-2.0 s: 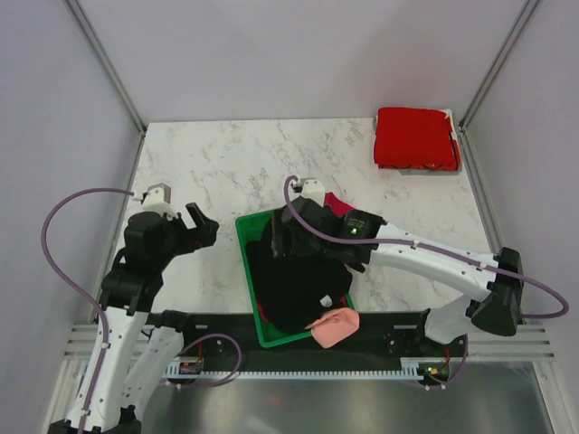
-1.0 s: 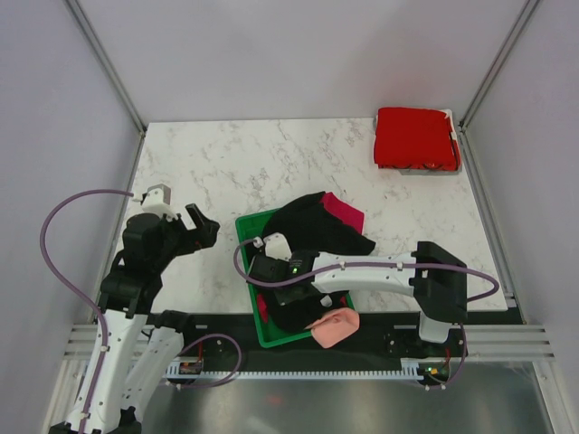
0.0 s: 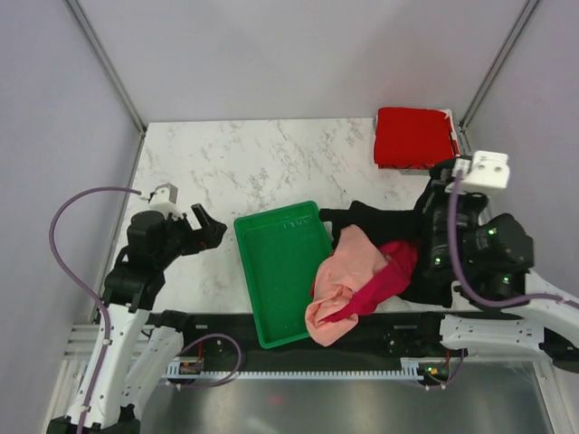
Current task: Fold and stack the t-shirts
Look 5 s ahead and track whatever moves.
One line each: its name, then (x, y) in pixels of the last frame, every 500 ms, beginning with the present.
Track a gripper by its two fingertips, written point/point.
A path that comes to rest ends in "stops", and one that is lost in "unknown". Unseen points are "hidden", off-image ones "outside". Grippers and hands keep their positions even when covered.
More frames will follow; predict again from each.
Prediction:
black t-shirt: (412, 233) (396, 186) (398, 200) (400, 203) (389, 215) (391, 224) (387, 230) (379, 238) (342, 234) (324, 222) (324, 222)
magenta t-shirt: (375, 280) (355, 276) (355, 280) (348, 280) (313, 236) (318, 268) (310, 269) (300, 261) (236, 196) (200, 155) (184, 134)
peach t-shirt: (342, 284) (332, 285) (333, 287) (333, 289) (319, 291) (271, 285) (266, 293) (264, 290) (213, 231) (195, 184) (187, 160)
green plastic bin: (289, 274) (289, 274) (289, 274) (289, 274) (294, 274) (293, 274) (293, 274) (289, 267) (224, 208) (191, 168) (177, 145)
robot's left gripper: (197, 231)/(225, 225) (260, 261)/(288, 271) (338, 274)/(366, 295) (352, 283)/(353, 284) (292, 217)/(292, 218) (270, 257)/(291, 264) (244, 271)/(274, 270) (247, 269)/(255, 267) (183, 227)/(188, 221) (168, 192)/(169, 184) (168, 173)/(168, 157)
robot's right gripper: (445, 167)/(445, 167) (467, 93)/(467, 93) (451, 107)/(451, 107) (458, 111)/(458, 111) (451, 118)/(451, 118) (462, 122)/(462, 122) (453, 136)/(453, 136) (417, 161)/(419, 161) (383, 168)/(418, 168) (322, 211)/(353, 201) (296, 225)/(296, 210)

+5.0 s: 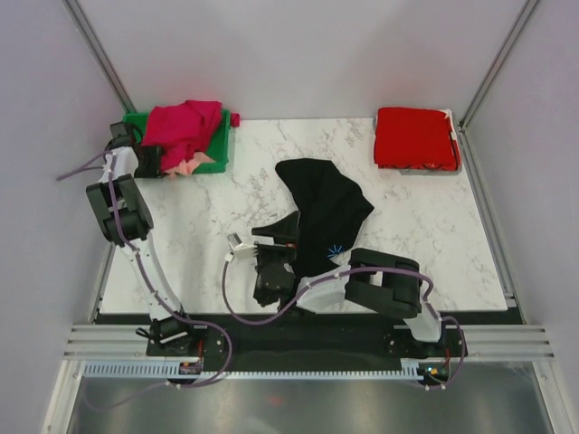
robot's left gripper: (168, 173)/(168, 157) (172, 175)/(178, 157) (165, 163)/(182, 143) (153, 139)/(181, 125) (165, 150)/(194, 139) (192, 166)/(222, 161) (202, 173)/(229, 170) (198, 176)/(227, 174) (220, 211)/(247, 210) (221, 215)/(247, 213) (219, 216)/(245, 215)
robot's right gripper: (296, 225)/(296, 210) (306, 204)/(305, 186) (319, 156)/(357, 140) (317, 217)/(368, 186) (383, 246)/(408, 208) (315, 228)/(358, 201) (299, 189)/(313, 168) (302, 168)/(332, 152) (342, 257)/(369, 254) (325, 283)/(344, 281) (310, 205)/(310, 205)

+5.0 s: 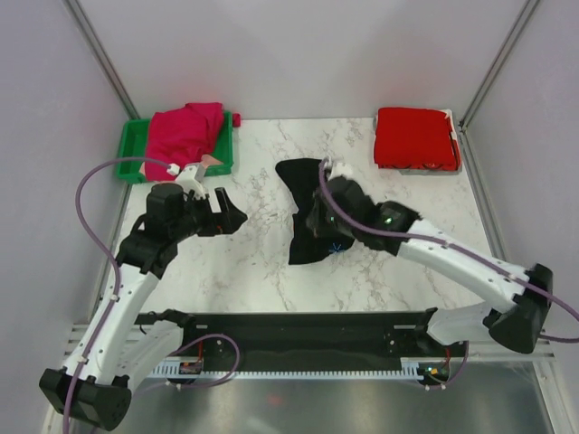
black t-shirt: (322, 212) (347, 230) (347, 234) (335, 240) (332, 241) (331, 241) (331, 241) (331, 241) (331, 241) (326, 241) (306, 245)
robot's left gripper: (219, 217)/(245, 216) (232, 221)/(258, 220) (266, 263)/(289, 263) (259, 239)/(285, 237) (214, 249)/(241, 241) (250, 274)/(270, 268) (269, 268)/(279, 265) (263, 270)/(279, 265) (268, 268)/(277, 265) (264, 244)/(264, 244) (212, 243)/(212, 243)
robot's right gripper: (311, 223)/(311, 223) (430, 163)/(430, 163) (424, 186)/(424, 186) (357, 204)/(357, 204) (259, 229)/(292, 222) (327, 203)/(360, 205) (328, 218)/(360, 218) (327, 221)/(359, 220) (327, 224)/(358, 223) (324, 225)/(355, 223) (288, 195)/(316, 187)

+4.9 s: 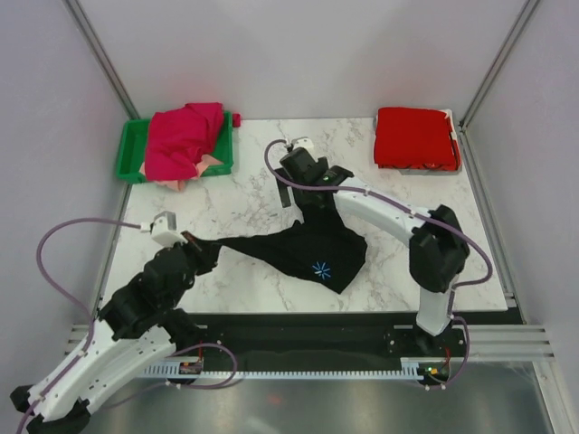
black t-shirt: (308, 244) (298, 239) (288, 198) (325, 168) (299, 219) (299, 228) (299, 228) (299, 228) (299, 227) (295, 212) (308, 219)
robot's left gripper: (219, 240)/(219, 240) (204, 247)/(204, 247) (178, 199)/(178, 199) (176, 165)/(176, 165) (161, 190)/(161, 190) (195, 213)/(195, 213) (207, 214)/(207, 214) (207, 221)/(207, 221) (206, 220)/(206, 220) (175, 174)/(175, 174) (202, 204)/(202, 204)
robot's right gripper: (290, 197)/(318, 189) (313, 194)/(315, 193) (369, 135)/(369, 135) (452, 135)/(452, 135) (418, 149)/(418, 149) (361, 187)/(382, 186) (387, 229)/(402, 233) (384, 228)/(393, 233) (388, 227)/(388, 227) (418, 184)/(418, 184) (387, 195)/(403, 202)

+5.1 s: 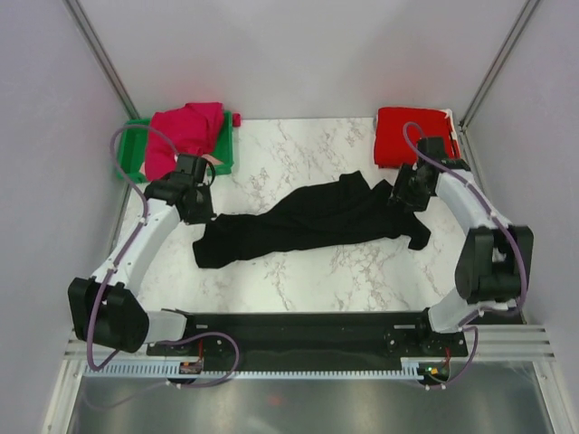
black t-shirt: (312, 222) (312, 222) (312, 222) (312, 222) (312, 222) (329, 191) (345, 210) (325, 261) (315, 265) (309, 251) (310, 250)
robot's left gripper: (207, 220)/(207, 220) (207, 233)/(207, 233) (209, 232)/(209, 232) (209, 232)/(209, 232) (209, 231)/(209, 231) (187, 152)/(187, 152) (132, 160)/(132, 160) (48, 158)/(48, 158) (219, 99)/(219, 99) (239, 138)/(263, 131) (224, 199)/(252, 194)
robot's right gripper: (389, 203)/(405, 209) (383, 230)/(393, 233) (383, 225)/(394, 228) (386, 223)/(394, 226) (385, 224)/(385, 224) (420, 131)/(420, 131) outside outside (432, 148)/(432, 148) (416, 186)/(441, 199) (375, 196)/(400, 206)

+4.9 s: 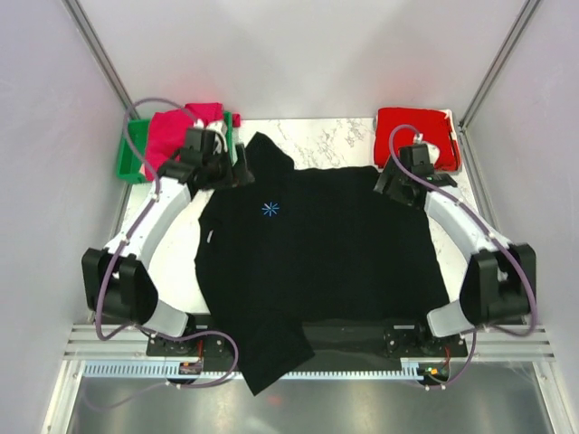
black t-shirt: (310, 251) (310, 242) (309, 222) (311, 217) stops
robot's left gripper: (226, 184)/(253, 180) (229, 229)/(251, 223) (231, 193)/(253, 185) (226, 248)/(252, 241) (233, 329)/(258, 325) (240, 331)/(259, 327) (245, 327)/(247, 326) (247, 326)/(247, 326) (248, 326)/(248, 326) (261, 325)/(261, 325) (261, 296)/(261, 296)
robot's right gripper: (380, 189)/(406, 200) (367, 202)/(391, 209) (361, 173)/(384, 180) (379, 169)/(408, 179) (379, 235)/(406, 248) (387, 234)/(415, 248) (394, 244)/(420, 262) (422, 262)/(436, 282) (425, 264)/(430, 272) (422, 260)/(422, 260) (432, 255)/(432, 255)

